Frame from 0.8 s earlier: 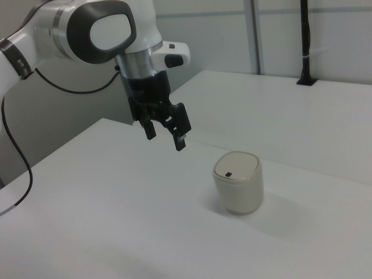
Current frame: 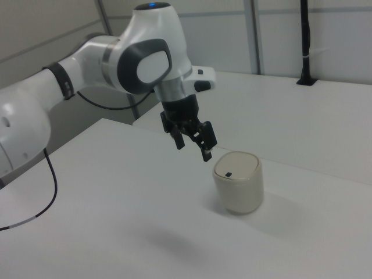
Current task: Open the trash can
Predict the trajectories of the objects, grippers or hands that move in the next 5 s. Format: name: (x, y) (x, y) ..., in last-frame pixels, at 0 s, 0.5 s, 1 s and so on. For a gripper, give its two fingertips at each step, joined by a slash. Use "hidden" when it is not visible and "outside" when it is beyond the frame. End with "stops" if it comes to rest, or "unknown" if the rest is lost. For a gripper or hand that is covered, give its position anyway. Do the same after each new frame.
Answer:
cream trash can lid: (237, 165) (237, 165) (237, 165) (237, 165) (237, 165) (237, 165) (237, 164) (238, 160) (240, 152) (241, 144) (241, 142)
gripper: (208, 159)/(183, 149) (213, 165)/(193, 155) (211, 162)/(203, 159) (217, 162)/(217, 162) (226, 167)/(225, 167) (226, 170)/(226, 170) (229, 173)/(229, 173) (229, 159)/(229, 159) (228, 156)/(218, 151) (215, 150)/(194, 140) (202, 150)/(176, 142)

